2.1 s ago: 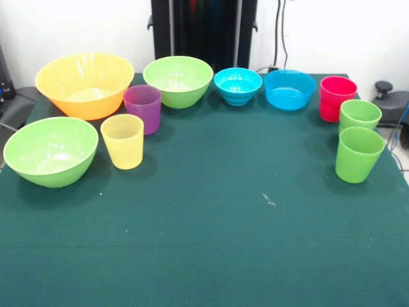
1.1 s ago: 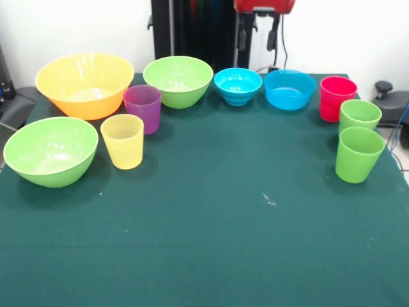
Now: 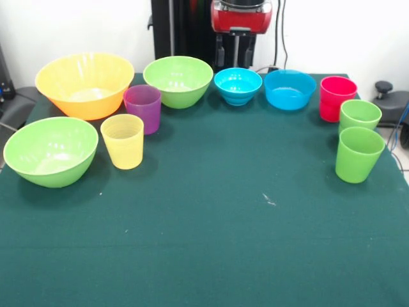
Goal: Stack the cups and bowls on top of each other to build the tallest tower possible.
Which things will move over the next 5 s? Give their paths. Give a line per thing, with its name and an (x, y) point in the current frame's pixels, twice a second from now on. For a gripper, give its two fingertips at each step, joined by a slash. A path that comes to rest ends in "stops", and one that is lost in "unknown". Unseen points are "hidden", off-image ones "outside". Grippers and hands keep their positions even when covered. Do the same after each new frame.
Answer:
gripper: (247, 67)/(225, 66) (238, 63)/(216, 62) (233, 60)/(211, 58) (229, 59)/(207, 57) (228, 60)/(207, 59) (228, 62)/(207, 61) (227, 65)/(207, 64) (222, 68)/(203, 67) (221, 77)/(202, 76) (219, 86)/(200, 85) (214, 86)/(194, 85)

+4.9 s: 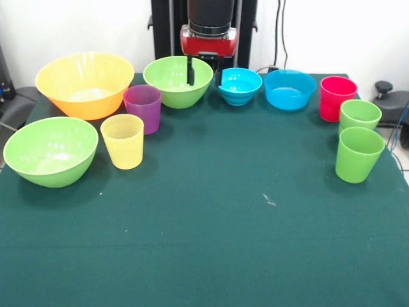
gripper: (215, 86)/(195, 85) (202, 84)/(182, 81) (194, 87)/(175, 82) (196, 96)/(178, 92) (193, 101)/(175, 96) (187, 99)/(170, 94) (189, 98)/(171, 93) (196, 97)/(178, 92) (197, 95)/(180, 90) (199, 87)/(182, 82) (202, 79)/(185, 74)

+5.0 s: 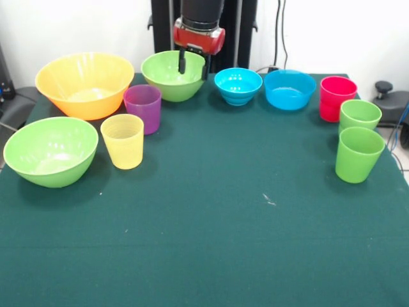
green bowl: (174, 75) (171, 74) (165, 72) (164, 72) (166, 68) (170, 54) (177, 43) (194, 38) (201, 47) (199, 72) (207, 88)
gripper: (202, 79)/(185, 74) (201, 81)/(185, 76) (195, 79)/(194, 79) (193, 78)/(193, 78) (193, 69)/(193, 69) (198, 54)/(198, 54) (208, 41)/(208, 41) (232, 32)/(232, 32) (236, 45)/(236, 45) (235, 69)/(235, 69) (244, 86)/(244, 86)

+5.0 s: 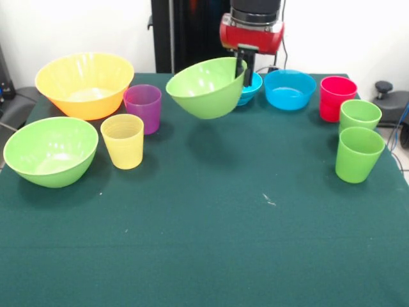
green bowl: (207, 88) (229, 106) (250, 129) (255, 145) (257, 146) (247, 141) (228, 156) (237, 176) (229, 176) stops
gripper: (244, 86)/(244, 86) (267, 106)/(267, 106) (290, 126)/(290, 126) (299, 145)/(299, 145) (302, 146)/(302, 146) (299, 141)/(299, 141) (272, 140)/(270, 140) (274, 143)/(248, 139) (280, 130)/(254, 126) (270, 113)/(244, 110) (239, 108)/(215, 105)

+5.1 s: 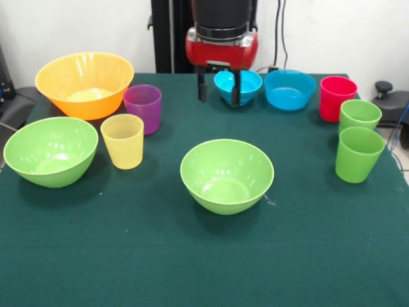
gripper: (230, 105)/(206, 101) (198, 77)/(177, 73) (177, 53)/(157, 49) (183, 48)/(163, 46) (192, 38)/(172, 39) (189, 39)/(169, 41) (188, 42)/(168, 44) (186, 45)/(165, 48) (172, 49)/(152, 51) (157, 48)/(137, 50) (139, 47)/(119, 48)

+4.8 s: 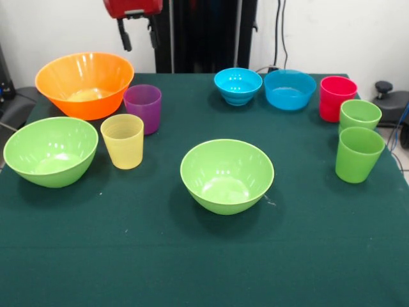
gripper: (148, 48)/(128, 49) (132, 47)/(112, 48) (143, 59)/(124, 62) (151, 71)/(133, 75) (151, 72)/(133, 76) (149, 72)/(130, 75) (146, 69)/(126, 72) (146, 70)/(128, 73) (146, 75)/(146, 75) (140, 73)/(140, 73) (140, 68)/(121, 70)

